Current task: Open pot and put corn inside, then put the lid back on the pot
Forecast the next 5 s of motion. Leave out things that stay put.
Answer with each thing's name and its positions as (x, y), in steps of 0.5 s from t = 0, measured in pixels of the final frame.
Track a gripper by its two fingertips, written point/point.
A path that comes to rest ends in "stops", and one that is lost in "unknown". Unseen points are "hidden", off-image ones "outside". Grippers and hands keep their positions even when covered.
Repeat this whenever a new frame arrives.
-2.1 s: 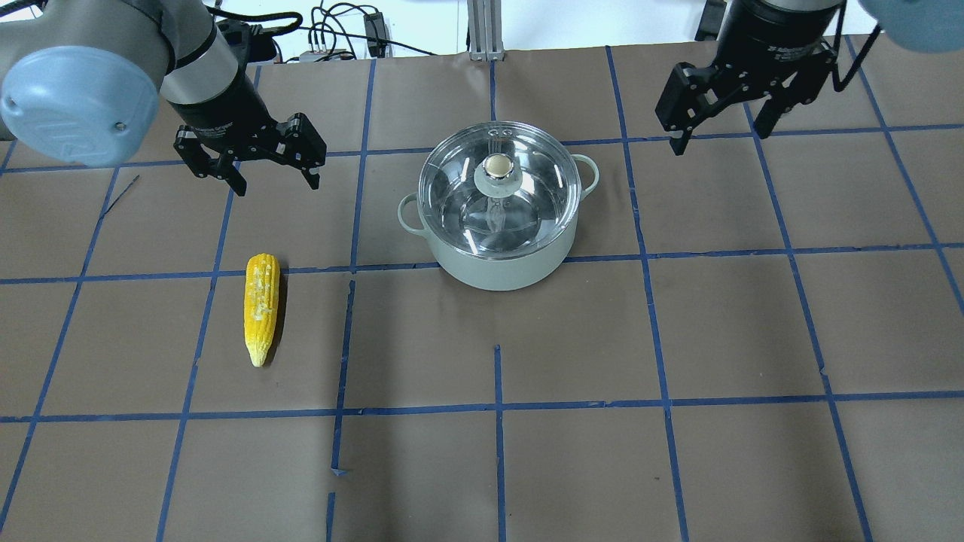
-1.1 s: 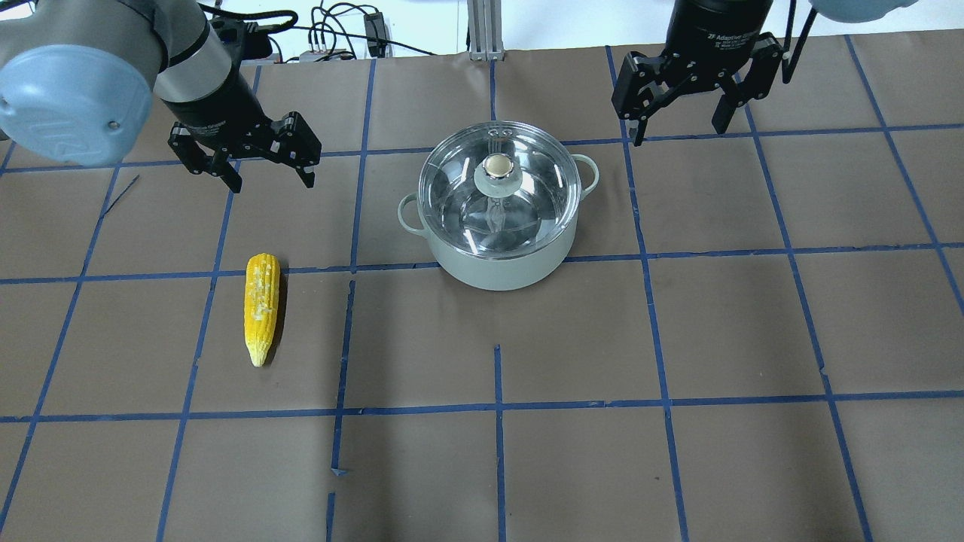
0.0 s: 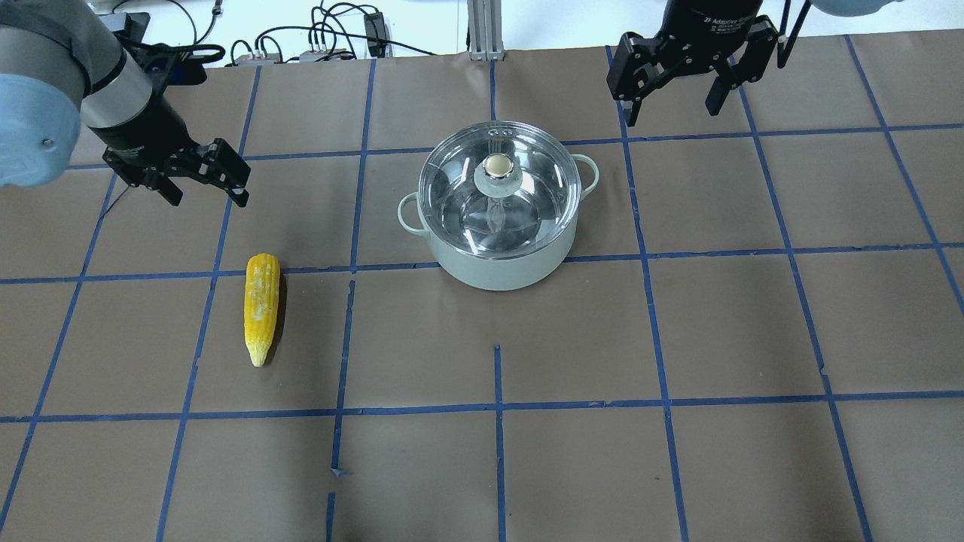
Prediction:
glass pot lid: (499, 188) (499, 188) (499, 188) (499, 188) (499, 188) (500, 188) (508, 181) (525, 166) (542, 151) (692, 123) (832, 99)
yellow corn cob: (262, 309) (262, 309) (262, 309) (262, 309) (262, 309) (262, 309) (262, 309) (262, 309) (262, 309) (264, 279) (275, 247)
robot's left gripper: (183, 200)/(244, 201) (174, 228)/(230, 231) (167, 252)/(219, 254) (185, 254)/(240, 247) (234, 252)/(288, 244) (237, 257)/(289, 253) (228, 268)/(280, 263) (230, 280)/(282, 273) (236, 284)/(282, 277) (246, 273)/(269, 269) (265, 214)/(278, 212)
robot's right gripper: (633, 122)/(710, 112) (581, 119)/(655, 111) (521, 138)/(589, 129) (487, 154)/(549, 140) (478, 172)/(537, 160) (480, 181)/(531, 175) (490, 174)/(523, 171) (491, 157)/(525, 155) (574, 113)/(611, 110) (716, 67)/(757, 63) (832, 72)/(877, 69)

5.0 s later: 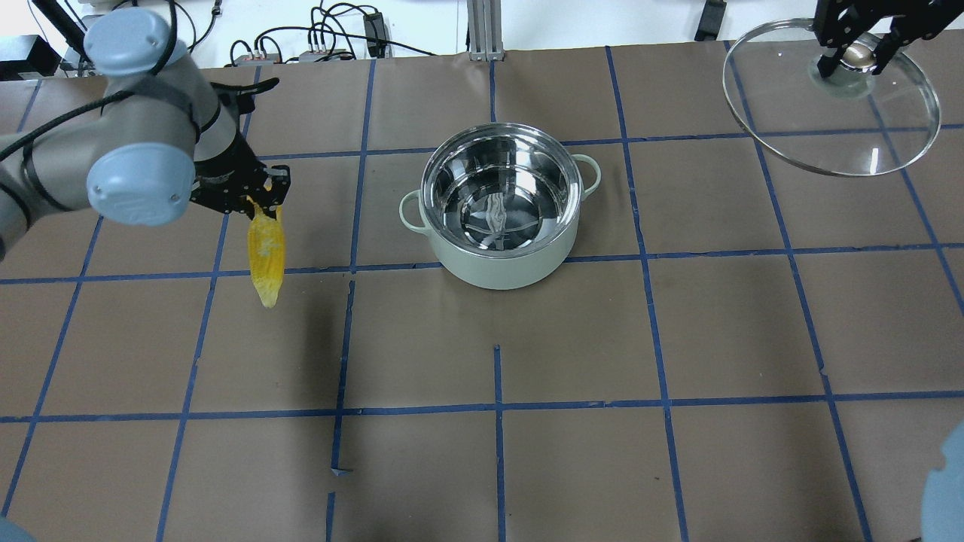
glass pot lid: (831, 98) (836, 105) (835, 106) (835, 107) (834, 107) (834, 107) (822, 104) (755, 96) (610, 117) (537, 156) (514, 171)
yellow corn cob: (267, 251) (395, 200) (463, 191) (488, 196) (495, 193) (496, 192) (494, 203) stops
robot's left gripper: (260, 220)/(272, 217) (387, 160)/(400, 158) (475, 159)/(489, 157) (484, 168)/(497, 166) (481, 162)/(495, 160) (464, 160)/(508, 151) (394, 132)/(453, 123) (288, 129)/(349, 121) (231, 142)/(297, 134) (228, 165)/(296, 156) (223, 189)/(292, 180)
robot's right gripper: (830, 70)/(875, 68) (836, 78)/(881, 75) (836, 79)/(880, 77) (835, 80)/(879, 78) (835, 79)/(879, 77) (835, 79)/(880, 77) (836, 74)/(881, 72) (747, 70)/(790, 67) (598, 97)/(638, 95) (523, 141)/(559, 139) (494, 161)/(528, 158)

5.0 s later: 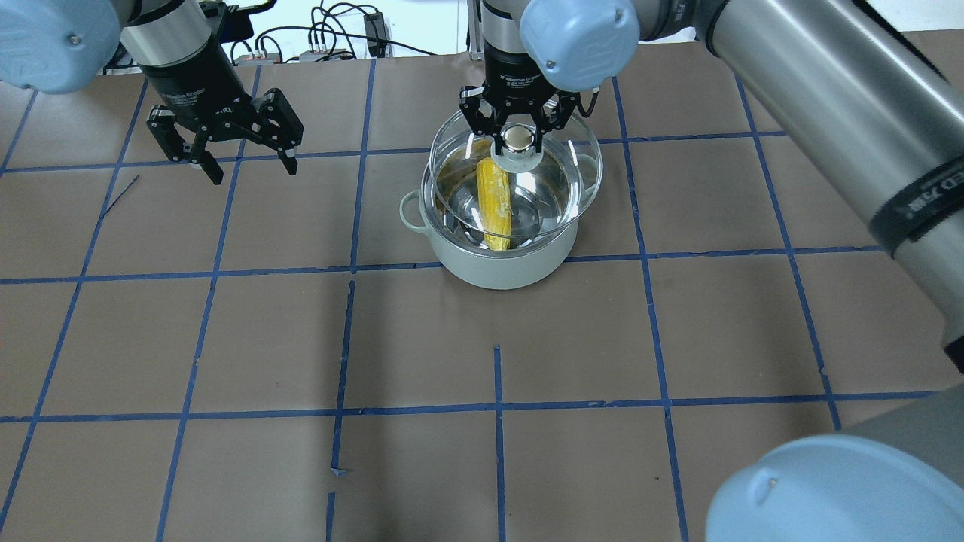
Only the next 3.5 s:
glass pot lid: (515, 170) (503, 182) stops
robot's left gripper: (222, 188)/(291, 179) (222, 218)/(293, 209) (227, 216)/(296, 207) (229, 192)/(299, 180) (229, 188)/(299, 177) (230, 193)/(299, 182) (222, 192)/(294, 180) (214, 204)/(288, 192)
robot's right gripper: (494, 160)/(528, 157) (491, 166)/(524, 163) (489, 169)/(522, 165) (490, 172)/(522, 169) (487, 173)/(528, 169) (498, 146)/(561, 140) (628, 131)/(703, 118) (674, 158)/(753, 146)

